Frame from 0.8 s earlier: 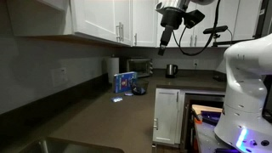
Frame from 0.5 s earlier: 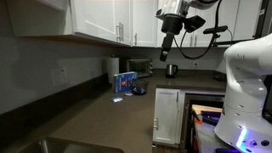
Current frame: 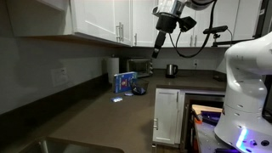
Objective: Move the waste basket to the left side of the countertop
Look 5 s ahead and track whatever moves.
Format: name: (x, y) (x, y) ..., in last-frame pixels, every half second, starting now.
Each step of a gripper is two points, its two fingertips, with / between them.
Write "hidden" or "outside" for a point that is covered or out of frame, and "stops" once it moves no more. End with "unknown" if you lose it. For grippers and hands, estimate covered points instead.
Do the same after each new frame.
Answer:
gripper: (155, 56)/(154, 58) (144, 58)/(139, 62) (145, 62)/(138, 67) (142, 69)/(135, 73) (140, 78)/(132, 81) (140, 81)/(132, 84) (138, 82)/(132, 84) (137, 82)/(132, 84) (137, 83)/(132, 84) (136, 83)/(131, 85) (138, 82)/(130, 85)

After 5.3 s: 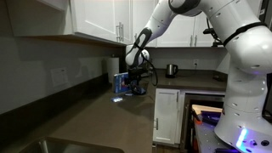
black wire mesh waste basket: (139, 87) (140, 88) (141, 88) (144, 87) (147, 87) (137, 94) (125, 107) (122, 113) stops
gripper: (138, 85)/(129, 88) (136, 89)/(131, 91) (133, 87)/(133, 87) (137, 85)/(137, 85) (141, 84)/(140, 84) (131, 92)/(131, 93) (122, 107)/(122, 107) (125, 117)/(125, 118) (127, 110)/(129, 117) (136, 99)/(138, 111) (136, 88)/(134, 97)

